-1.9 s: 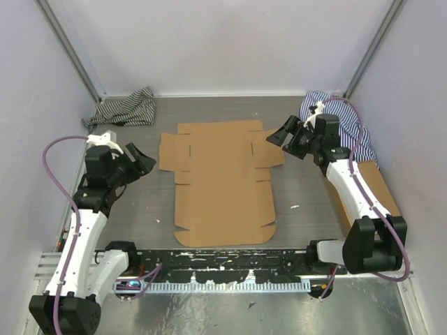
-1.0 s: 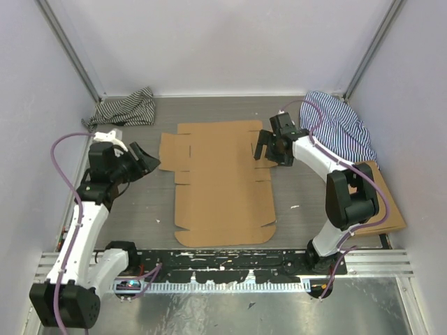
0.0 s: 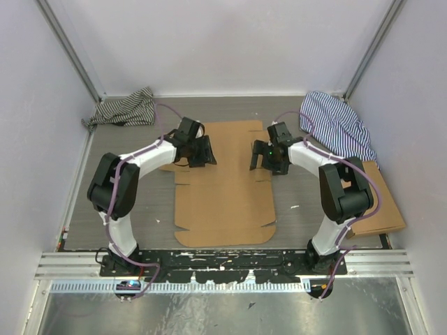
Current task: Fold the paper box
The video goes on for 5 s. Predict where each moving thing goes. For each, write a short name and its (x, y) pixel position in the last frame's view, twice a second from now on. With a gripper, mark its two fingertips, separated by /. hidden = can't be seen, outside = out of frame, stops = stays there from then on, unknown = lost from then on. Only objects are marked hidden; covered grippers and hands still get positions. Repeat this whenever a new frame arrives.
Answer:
robot's left gripper: (204, 165)/(215, 162) (202, 170)/(212, 168) (201, 170)/(211, 168) (202, 171)/(212, 168) (202, 171)/(211, 168) (202, 171)/(211, 168) (202, 171)/(211, 168) (203, 171)/(213, 169) (204, 171)/(214, 169) (202, 174)/(211, 172) (170, 187)/(181, 182)
robot's right gripper: (252, 169)/(273, 174) (249, 170)/(270, 174) (248, 171)/(269, 174) (236, 159)/(256, 163) (248, 163)/(270, 167) (255, 171)/(276, 176) (249, 171)/(269, 175) (247, 166)/(267, 170) (234, 171)/(253, 173) (231, 172)/(250, 174) (231, 172)/(250, 174)

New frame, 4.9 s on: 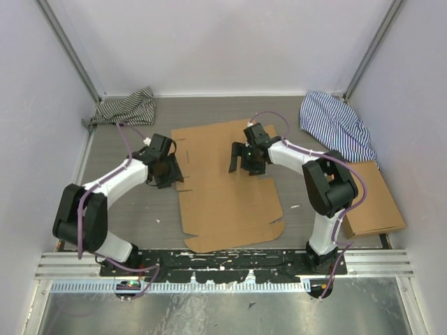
robot's left gripper: (171, 185)/(182, 180) (170, 189)/(181, 185) (176, 186)/(185, 182) (182, 178)/(191, 174) (198, 173)/(206, 169) (198, 179)/(206, 176) (196, 181)/(205, 178) (196, 178)/(205, 176) (198, 173)/(207, 171) (185, 145)/(197, 141) (174, 128)/(185, 123)
robot's right gripper: (231, 172)/(250, 174) (230, 172)/(249, 175) (230, 172)/(249, 175) (231, 172)/(249, 175) (230, 172)/(249, 175) (230, 172)/(249, 175) (230, 172)/(248, 176) (228, 175)/(247, 178) (228, 175)/(247, 178) (232, 148)/(254, 152) (250, 129)/(270, 134)

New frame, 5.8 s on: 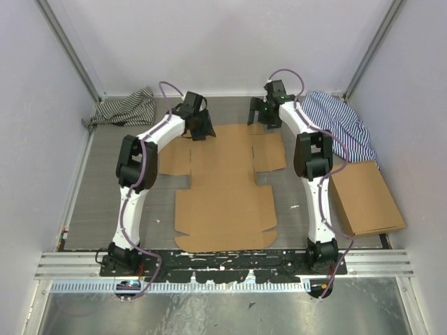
robot's left gripper: (205, 138)/(214, 134) (203, 143)/(212, 140) (203, 143)/(211, 141) (202, 143)/(211, 141) (202, 143)/(211, 141) (202, 143)/(211, 141) (202, 144)/(211, 141) (202, 144)/(211, 141) (202, 144)/(211, 141) (201, 143)/(210, 141) (174, 137)/(184, 132)
robot's right gripper: (249, 124)/(268, 128) (247, 125)/(265, 128) (244, 125)/(262, 128) (241, 120)/(259, 124) (233, 119)/(249, 123) (251, 121)/(270, 127) (247, 126)/(264, 131) (245, 126)/(262, 131) (231, 124)/(248, 128) (230, 128)/(247, 132) (230, 128)/(246, 132)

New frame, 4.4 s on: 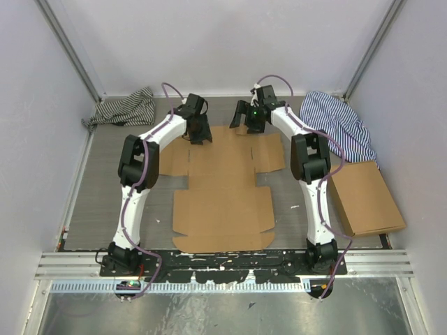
flat brown cardboard box blank: (222, 188) (221, 188) (221, 188) (221, 188) (221, 188) (225, 188) (231, 187) (236, 187) (236, 187) (236, 188) (237, 192)
robot's left gripper: (202, 143)/(210, 141) (179, 139)/(188, 133) (175, 128)/(184, 122) (170, 132)/(179, 129) (174, 132)/(184, 129) (176, 131)/(185, 128) (181, 133)/(190, 131) (187, 128)/(196, 126) (200, 123)/(208, 120) (201, 130)/(209, 127) (190, 129)/(200, 126)

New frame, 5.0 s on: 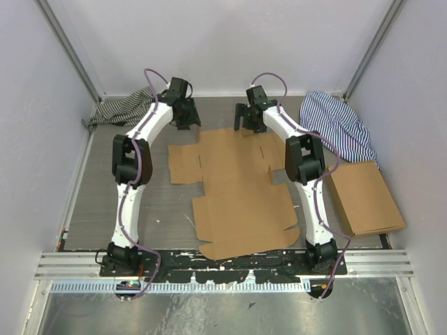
flat brown cardboard box blank: (237, 192) (237, 192) (234, 192) (229, 192) (220, 182) (218, 189) (217, 191) (224, 198) (235, 207) (231, 202) (228, 197)
robot's left gripper: (189, 128)/(199, 124) (181, 126)/(191, 123) (180, 127)/(191, 124) (178, 112)/(190, 109) (187, 102)/(200, 103) (204, 125)/(213, 129) (209, 131)/(213, 133) (214, 135)/(214, 135) (218, 146)/(218, 146) (215, 150)/(215, 150) (214, 156)/(214, 156)
robot's right gripper: (236, 130)/(254, 132) (247, 133)/(266, 132) (255, 127)/(257, 127) (257, 131)/(258, 131) (250, 118)/(250, 118) (246, 126)/(246, 126) (245, 129)/(245, 129) (244, 129)/(248, 128) (268, 120)/(275, 120) (287, 133)/(294, 134) (272, 129)/(276, 130)

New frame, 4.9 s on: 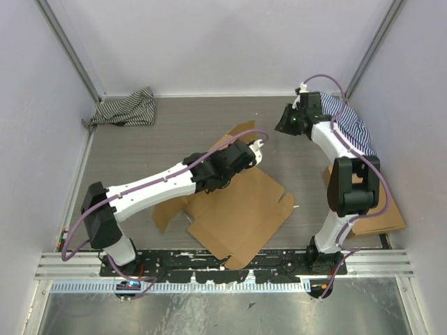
flat brown cardboard box blank: (228, 198) (230, 196) (231, 196) (233, 198) (234, 197) (235, 191) (229, 181) (222, 177) (226, 180) stops
robot's left gripper: (214, 156)/(214, 156) (216, 157)/(216, 157) (217, 158)/(217, 158) (218, 157)/(218, 157) (217, 155)/(217, 155) (215, 148)/(215, 148) (217, 125)/(217, 125) (217, 128)/(217, 128) (218, 134)/(218, 134) stops
robot's right gripper: (276, 129)/(280, 130) (255, 128)/(257, 129) (244, 137)/(245, 137) (246, 148)/(248, 148) (251, 140)/(255, 140) (274, 144)/(279, 146) (275, 168)/(280, 170) (272, 178)/(276, 179) (271, 172)/(277, 175) (288, 123)/(294, 126) (268, 131)/(271, 133)

